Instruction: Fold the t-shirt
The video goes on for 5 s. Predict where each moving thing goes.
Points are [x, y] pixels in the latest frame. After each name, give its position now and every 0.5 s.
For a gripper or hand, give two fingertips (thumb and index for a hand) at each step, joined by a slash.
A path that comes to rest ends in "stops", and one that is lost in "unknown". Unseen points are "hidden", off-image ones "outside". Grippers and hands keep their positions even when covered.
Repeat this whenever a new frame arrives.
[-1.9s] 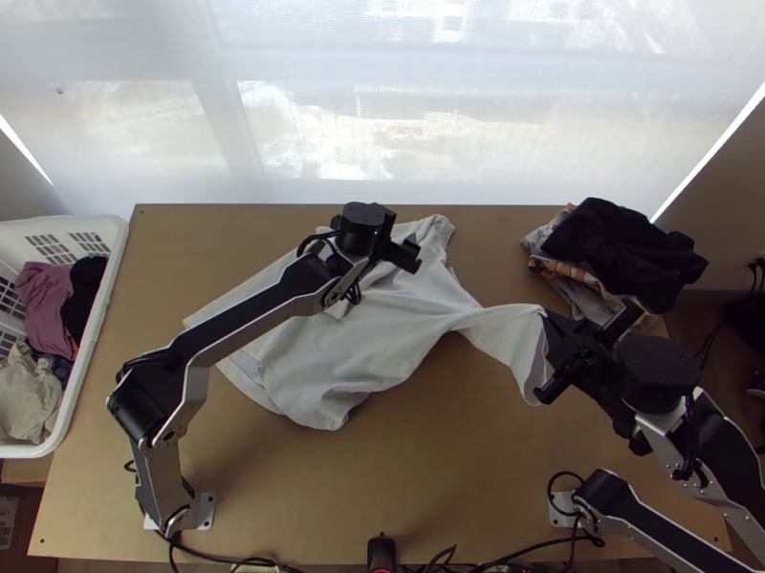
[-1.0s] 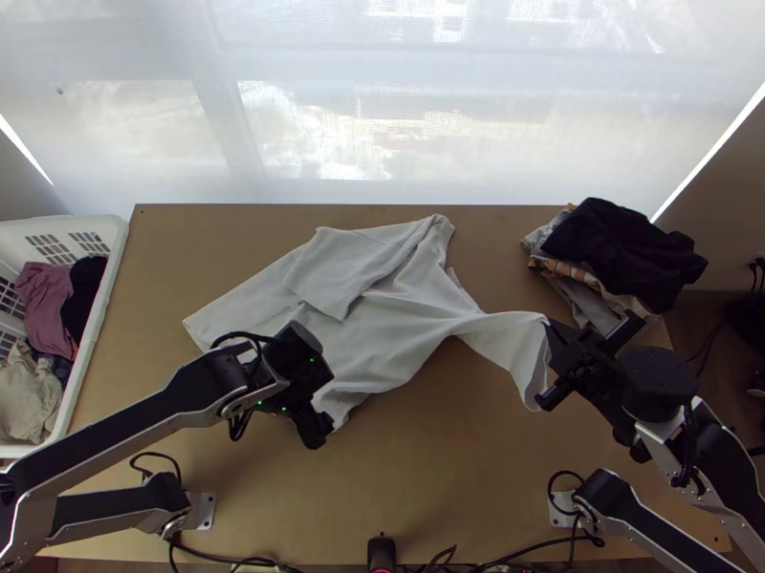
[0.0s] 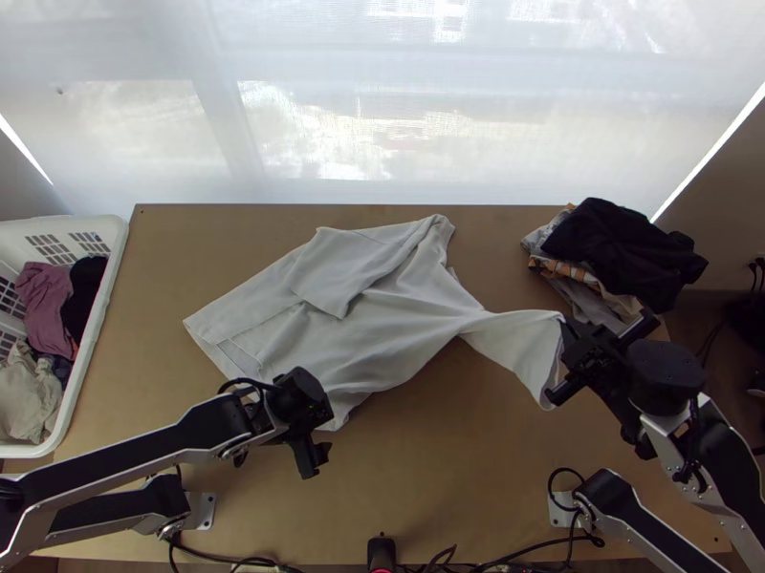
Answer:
white t-shirt: [365, 319] [367, 316] [371, 310] [390, 282] [392, 255] [374, 245] [370, 233] [383, 224] [416, 246] [454, 236] [417, 238]
robot's left gripper: [317, 407]/[330, 450] [328, 414]/[336, 439] [331, 379]/[331, 379] [288, 282]/[288, 282] [184, 172]/[184, 172] [49, 107]/[49, 107] outside outside [92, 132]/[92, 132] [129, 184]/[129, 184] [14, 150]/[14, 150]
robot's right gripper: [560, 316]/[561, 315] [564, 315]/[565, 314] [564, 314]/[566, 313] [576, 283]/[577, 282] [630, 190]/[632, 189] [751, 137]/[754, 136] outside outside outside outside outside

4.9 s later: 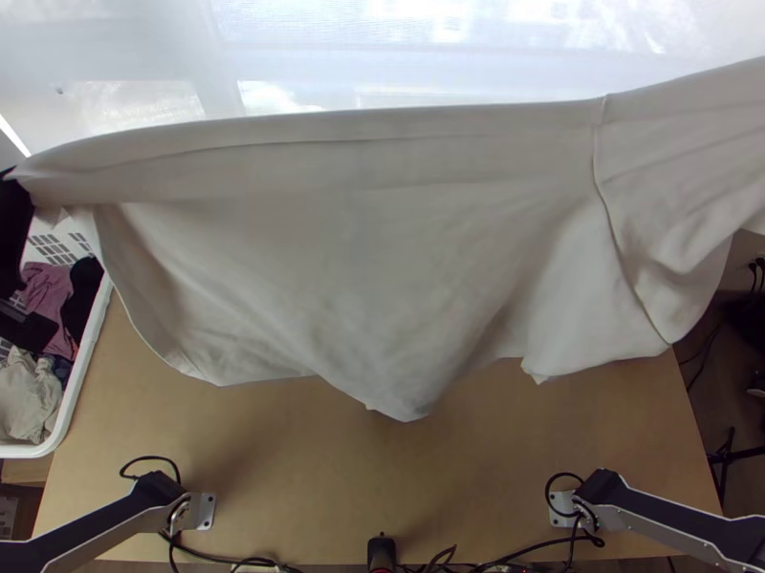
white t-shirt: [421, 239] [400, 233] [424, 286] [412, 312] [378, 303] [375, 299] [372, 299] [368, 301] [366, 305] stops
hand on the right: outside outside outside outside outside outside outside [447, 568]/[467, 543] [463, 571]/[479, 529] outside outside
robot's left gripper: [41, 157]/[41, 157] outside [97, 217]/[97, 217] [215, 223]/[215, 223] [236, 194]/[236, 194] [247, 184]/[247, 184] [261, 191]/[261, 191] [265, 193]/[265, 193] [251, 196]/[282, 201] [213, 277]/[248, 282] [206, 347]/[240, 354]
robot's right gripper: outside outside outside [613, 138]/[615, 137] [512, 142]/[513, 141] [490, 135]/[491, 134] [482, 132]/[482, 132] [472, 144]/[473, 144] [463, 148]/[502, 133] [497, 151]/[545, 139] [510, 186]/[562, 170]

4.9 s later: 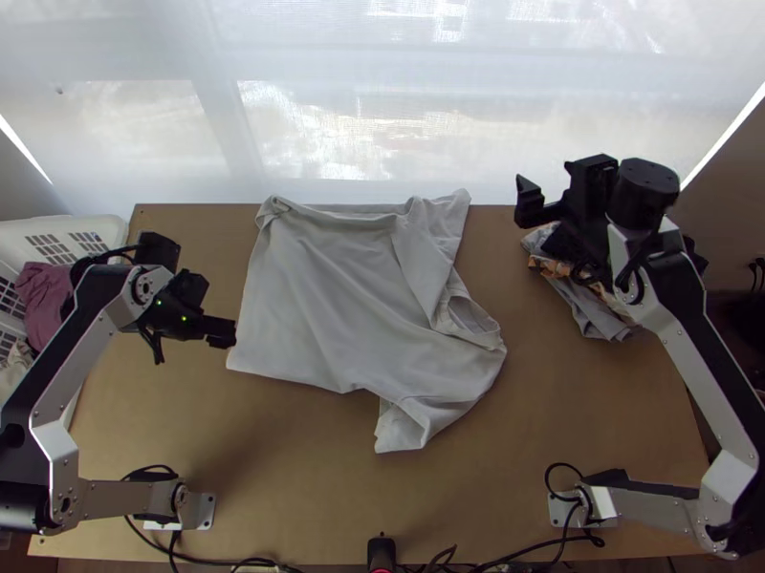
white t-shirt: [365, 308] [365, 308] [365, 307] [365, 307] [359, 307] [353, 307] stops
robot's left gripper: [203, 341]/[237, 348] [221, 358]/[252, 364] [238, 360]/[248, 362] [239, 345]/[239, 345] [196, 314]/[196, 314] [171, 320]/[171, 320] [168, 322]/[168, 322] [170, 326]/[170, 326] [170, 323]/[170, 323] [170, 322]/[170, 322] [167, 352]/[167, 352]
robot's right gripper: [510, 177]/[562, 162] [516, 218]/[570, 200] [506, 261]/[557, 237] [487, 315]/[531, 289] [453, 317]/[489, 294] [438, 300]/[469, 282] [425, 283]/[454, 267] [405, 277]/[434, 261] [409, 290]/[435, 276] [428, 281]/[429, 281] [465, 245]/[466, 245]

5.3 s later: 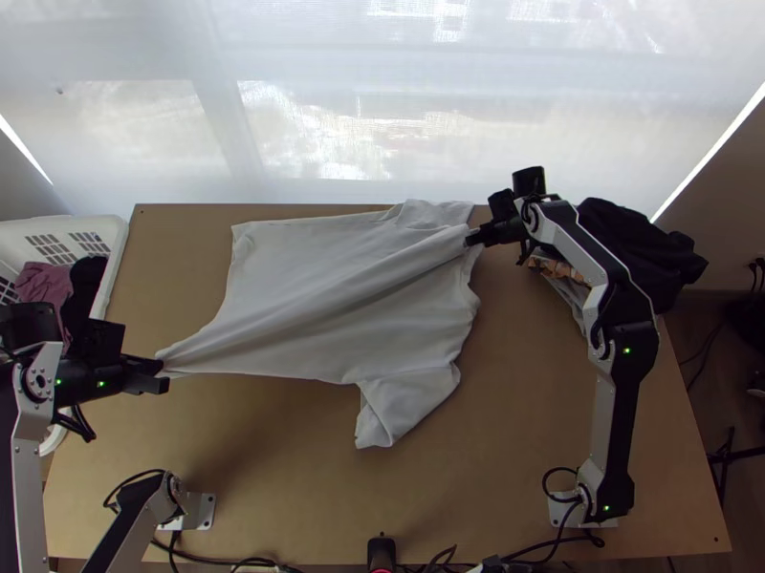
robot's left gripper: [163, 367]/[163, 367] [184, 361]/[184, 361] [191, 355]/[191, 355] [195, 351]/[195, 351] [197, 353]/[197, 353] [198, 356]/[198, 356] [197, 356]/[197, 356] [196, 360]/[196, 360] [196, 363]/[196, 363] [199, 356]/[199, 356] [201, 349]/[201, 349]
robot's right gripper: [478, 234]/[479, 234] [469, 233]/[499, 227] [491, 321]/[526, 304] [477, 411]/[506, 382] [452, 406]/[478, 376] [437, 387]/[457, 364] [438, 372]/[439, 371] [404, 316]/[404, 316] [351, 311]/[351, 311] [373, 317]/[399, 290] [430, 356]/[458, 328]

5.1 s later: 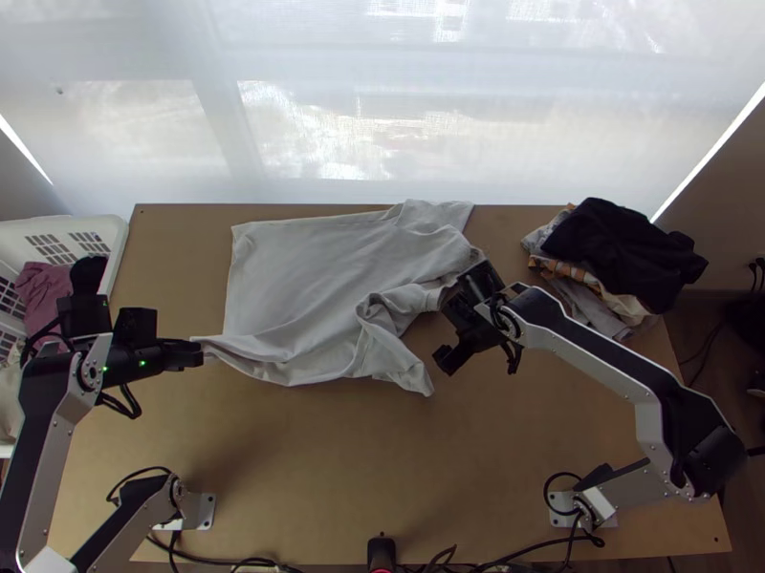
white t-shirt: [342, 295] [342, 296] [342, 296] [342, 296] [343, 295] [345, 295] [351, 305] [357, 323] [359, 336] [361, 350] [362, 350]
robot's left gripper: [201, 349]/[201, 349] [200, 355]/[200, 355] [200, 360]/[200, 360] [199, 358]/[199, 358] [199, 354]/[199, 354] [197, 349]/[197, 349] [200, 375]/[200, 375] [190, 397]/[190, 397] [189, 415]/[189, 415] [188, 410]/[188, 410] [188, 393]/[188, 393]
robot's right gripper: [431, 361]/[459, 334] [402, 375]/[426, 343] [379, 395]/[398, 358] [399, 386]/[414, 360] [424, 374]/[424, 373] [463, 357]/[463, 357] [490, 401]/[490, 401] [493, 462]/[493, 462] [486, 501]/[486, 501] [438, 519]/[439, 470] [446, 430]/[460, 389]

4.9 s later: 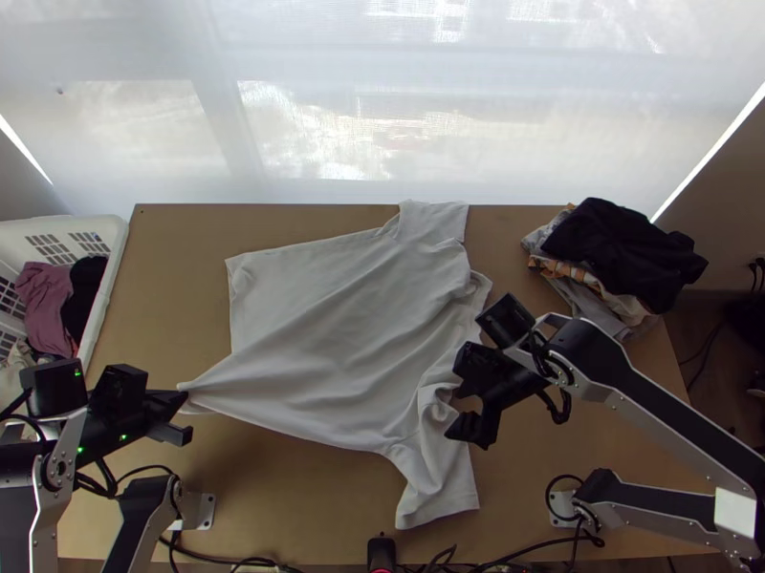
robot's left gripper: [188, 397]/[188, 397] [189, 385]/[189, 385] [190, 379]/[190, 379] [190, 374]/[190, 374] [190, 370]/[190, 370] [187, 373]/[187, 373] [194, 384]/[194, 384] [184, 393]/[211, 406] [179, 297]/[214, 301] [212, 268]/[242, 267] [231, 261]/[253, 260]
robot's right gripper: [442, 441]/[454, 397] [446, 420]/[461, 387] [443, 416]/[447, 408] [467, 423]/[467, 423] [487, 437]/[487, 437] [508, 448]/[508, 448] [505, 449]/[505, 449] [488, 461]/[497, 415] [467, 386]/[489, 346] [457, 356]/[483, 320] [460, 351]/[487, 317]

